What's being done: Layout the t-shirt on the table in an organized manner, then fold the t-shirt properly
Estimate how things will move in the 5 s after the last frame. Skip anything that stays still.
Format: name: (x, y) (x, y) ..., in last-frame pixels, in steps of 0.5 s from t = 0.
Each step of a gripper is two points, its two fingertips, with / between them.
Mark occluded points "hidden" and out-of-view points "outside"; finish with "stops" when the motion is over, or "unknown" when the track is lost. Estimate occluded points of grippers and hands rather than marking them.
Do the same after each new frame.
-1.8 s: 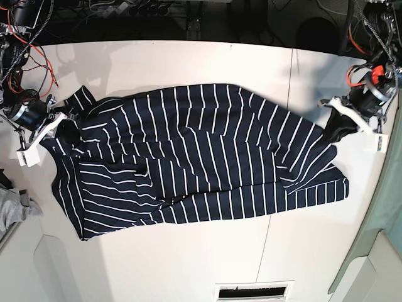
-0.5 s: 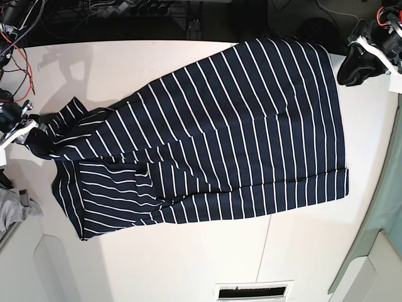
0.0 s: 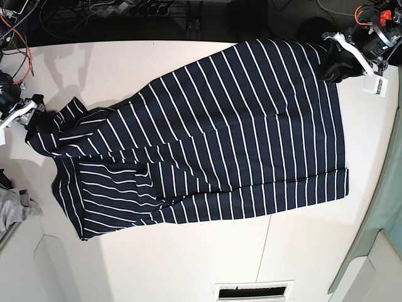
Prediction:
navy striped t-shirt: (210, 145) (210, 145) (210, 145) (206, 140) (201, 136) (199, 133) (199, 133) (199, 133) (195, 127) (190, 122) (188, 118)
robot's left gripper: (323, 82)/(314, 78) (325, 83)/(315, 79) (325, 84)/(315, 80) (324, 81)/(319, 79) (340, 98)/(335, 96) (342, 105)/(337, 104) (331, 106)/(327, 104) (315, 96)/(315, 95) (326, 91)/(325, 91) (331, 95)/(330, 95) (333, 96)/(332, 96)
robot's right gripper: (49, 136)/(38, 133) (53, 111)/(41, 109) (62, 123)/(52, 119) (66, 119)/(65, 119) (71, 68)/(71, 68) (74, 62)/(54, 61) (48, 125)/(28, 122) (64, 150)/(64, 150) (74, 116)/(74, 116) (66, 98)/(66, 98) (56, 142)/(48, 141)

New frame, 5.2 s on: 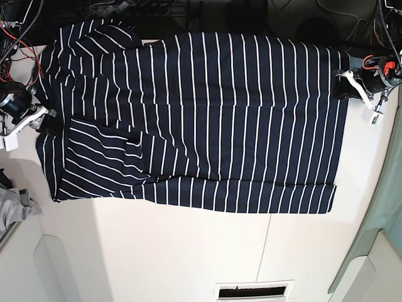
robot's left gripper: (333, 96)/(332, 96) (333, 96)/(332, 96) (333, 96)/(332, 96) (333, 95)/(332, 95) (333, 96)/(332, 95) (333, 95)/(332, 95) (333, 95)/(332, 95) (336, 93)/(335, 93) (336, 95)/(336, 95) (340, 114)/(339, 114) (340, 114)/(339, 114)
robot's right gripper: (59, 138)/(50, 135) (84, 136)/(75, 133) (84, 134)/(75, 131) (76, 136)/(67, 132) (83, 142)/(74, 138) (85, 142)/(76, 137) (79, 151)/(79, 150) (70, 204)/(69, 204) (79, 161)/(72, 159) (85, 115)/(79, 113) (86, 96)/(80, 94)

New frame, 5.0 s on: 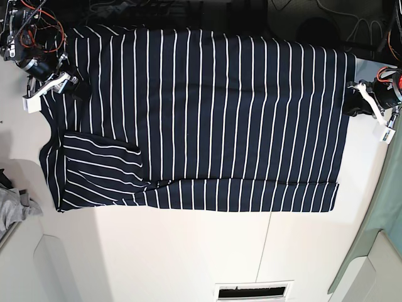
robot's left gripper: (340, 114)/(339, 114) (339, 113)/(339, 113) (337, 112)/(337, 112) (337, 113)/(337, 113) (337, 113)/(337, 113) (365, 186)/(352, 186) (334, 185)/(324, 190) (340, 184)/(329, 190) (334, 188)/(323, 195) (324, 196)/(323, 196) (330, 223)/(330, 223)
robot's right gripper: (86, 96)/(80, 94) (71, 130)/(64, 128) (68, 161)/(56, 155) (82, 157)/(71, 151) (78, 150)/(78, 150) (84, 148)/(83, 148) (84, 143)/(84, 143) (84, 143)/(84, 143) (85, 142)/(84, 141) (84, 146)/(83, 146) (58, 196)/(57, 196)

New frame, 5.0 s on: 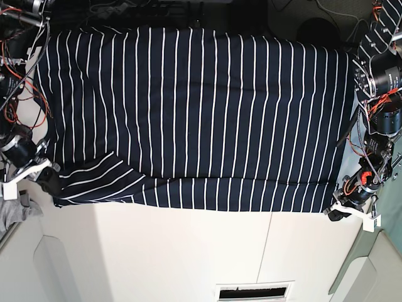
robot's left gripper: (330, 223)/(330, 223) (325, 210)/(324, 210) (319, 188)/(315, 189) (312, 161)/(311, 161) (310, 137)/(310, 137) (310, 133)/(308, 133) (343, 155)/(333, 159) (355, 163)/(343, 171) (337, 162)/(325, 171) (329, 180)/(328, 181) (331, 197)/(330, 197)
robot's right gripper: (58, 196)/(57, 196) (84, 258)/(70, 255) (98, 208)/(94, 207) (102, 163)/(101, 163) (102, 127)/(102, 127) (104, 106)/(104, 106) (95, 107)/(95, 107) (95, 108)/(95, 108) (95, 107)/(95, 107) (95, 107)/(95, 107) (94, 111)/(94, 111)

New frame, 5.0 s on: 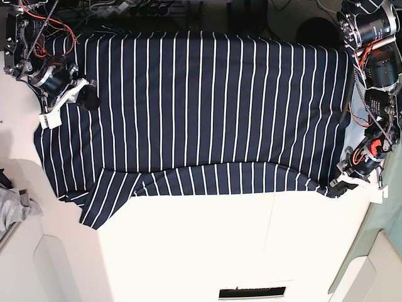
navy striped t-shirt: (188, 115) (188, 115) (188, 115) (189, 115) (189, 115) (193, 116) (201, 121) (197, 131) (196, 130) (190, 130) (189, 132)
robot's left gripper: (331, 197)/(330, 197) (330, 194)/(329, 194) (319, 191)/(317, 191) (319, 189)/(318, 190) (319, 189)/(318, 190) (319, 190)/(318, 190) (329, 225)/(328, 225) (327, 220)/(314, 225) (318, 208)/(318, 208) (307, 138)/(307, 138) (297, 130)/(297, 130)
robot's right gripper: (94, 111)/(94, 111) (73, 167)/(64, 164) (104, 187)/(95, 183) (113, 185)/(104, 180) (102, 186)/(93, 181) (108, 181)/(104, 179) (104, 215)/(103, 215) (115, 258)/(94, 252) (91, 196)/(91, 196) (66, 138)/(66, 138) (75, 137)/(75, 137)

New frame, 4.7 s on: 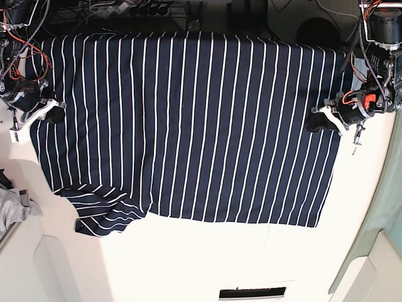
navy striped t-shirt: (188, 130) (190, 134) (191, 138) (190, 138) (186, 140) (180, 145) stops
robot's left gripper: (304, 130)/(303, 130) (297, 144)/(297, 144) (299, 170)/(299, 170) (315, 147)/(314, 147) (285, 129)/(285, 129) (283, 146)/(283, 146) (298, 156)/(294, 155) (300, 114)/(296, 112) (302, 111)/(298, 109) (299, 103)/(295, 102) (309, 102)/(305, 100)
robot's right gripper: (62, 126)/(62, 126) (74, 152)/(74, 152) (65, 188)/(65, 188) (65, 131)/(65, 131) (62, 132)/(62, 132) (57, 173)/(57, 173) (42, 173)/(42, 173) (50, 116)/(50, 116) (50, 125)/(50, 125) (52, 148)/(52, 148) (20, 144)/(20, 144)

